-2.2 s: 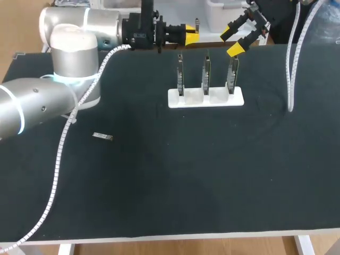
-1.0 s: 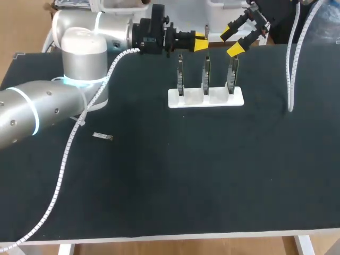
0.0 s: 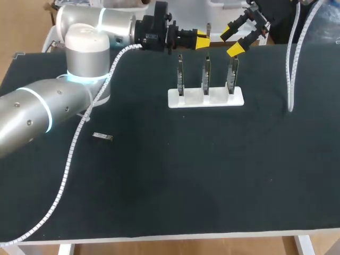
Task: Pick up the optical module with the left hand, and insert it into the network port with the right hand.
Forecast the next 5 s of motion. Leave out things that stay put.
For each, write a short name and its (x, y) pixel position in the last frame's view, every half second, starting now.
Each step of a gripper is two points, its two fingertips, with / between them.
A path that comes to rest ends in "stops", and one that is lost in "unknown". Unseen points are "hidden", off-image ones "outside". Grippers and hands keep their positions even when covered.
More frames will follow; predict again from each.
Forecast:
right gripper: (229, 54)/(222, 39) (229, 54)/(222, 39) (229, 54)/(222, 39) (229, 54)/(222, 39) (229, 54)/(222, 39) (229, 54)/(222, 39) (229, 54)/(222, 39) (229, 54)/(222, 39) (229, 51)/(223, 36) (223, 47)/(217, 31) (217, 43)/(212, 26)

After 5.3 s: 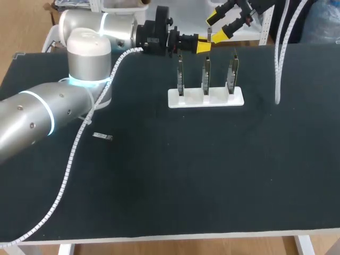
left gripper: (210, 43)/(209, 40) (210, 43)/(209, 40) (210, 43)/(209, 40) (210, 43)/(209, 40) (210, 43)/(209, 40) (210, 44)/(209, 40) (210, 46)/(209, 38) (209, 52)/(207, 35) (202, 51)/(201, 33) (196, 49)/(196, 31) (191, 48)/(191, 29)
right gripper: (214, 40)/(208, 23) (212, 41)/(207, 24) (211, 41)/(206, 23) (211, 41)/(206, 23) (210, 38)/(206, 25) (209, 35)/(207, 27) (209, 32)/(207, 29) stops

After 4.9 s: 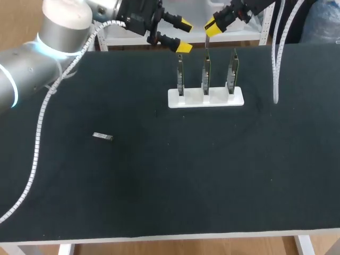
small silver optical module: (208, 38) (208, 38) (208, 39) (208, 39) (209, 39) (209, 40) (209, 43) (208, 45) (209, 47) stops
right gripper: (208, 32)/(206, 29) (208, 33)/(206, 30) (208, 33)/(207, 30) (208, 33)/(207, 30) (209, 34)/(207, 30) (209, 35)/(207, 31) (210, 38)/(208, 34) (209, 40)/(207, 37) (210, 42)/(208, 39) stops

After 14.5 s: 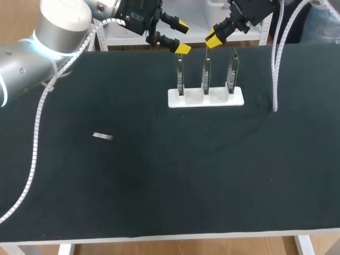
right gripper: (208, 44)/(206, 41) (208, 45)/(206, 42) (208, 45)/(206, 42) (208, 48)/(206, 41) (210, 48)/(208, 39) (214, 46)/(211, 37) (219, 44)/(216, 36) (223, 42)/(221, 36) (222, 39)/(221, 37) (216, 36)/(215, 34) (207, 37)/(205, 34)

